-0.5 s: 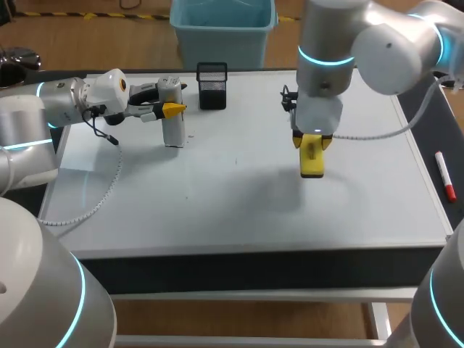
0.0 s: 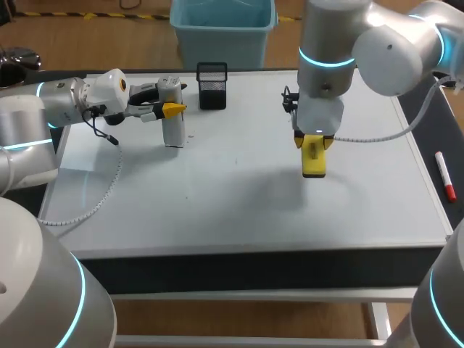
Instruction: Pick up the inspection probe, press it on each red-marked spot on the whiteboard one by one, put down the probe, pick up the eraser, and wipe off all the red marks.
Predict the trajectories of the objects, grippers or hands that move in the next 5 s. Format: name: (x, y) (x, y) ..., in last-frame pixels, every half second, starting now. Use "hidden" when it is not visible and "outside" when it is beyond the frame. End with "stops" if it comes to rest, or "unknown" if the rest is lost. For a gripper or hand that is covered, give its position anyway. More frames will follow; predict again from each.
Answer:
yellow whiteboard eraser: (313, 154) (314, 129) (316, 105) (317, 80) (308, 76) (302, 78) (301, 83) stops
robot's right gripper: (313, 145) (322, 118) (315, 91) (316, 74) (308, 69) (302, 72) (302, 77) (300, 77) (301, 79) (305, 70) (324, 56)

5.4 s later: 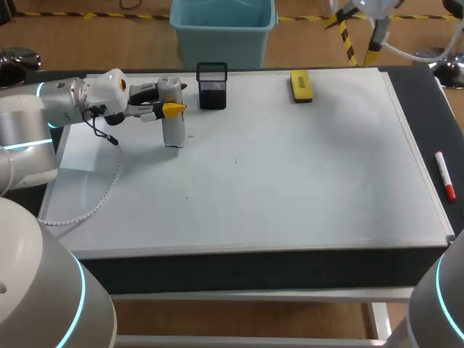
gray cylindrical inspection probe: (172, 112) (172, 112) (175, 91) (177, 71) (186, 51) (202, 39) (212, 39) (212, 47) (214, 59) (213, 66) (213, 70)
robot's left gripper: (180, 94) (180, 94) (180, 94) (181, 69) (193, 29) (211, 19) (221, 21) (220, 30) (222, 42) (221, 50) (221, 55)
robot's right gripper: (346, 48) (365, 34) stops

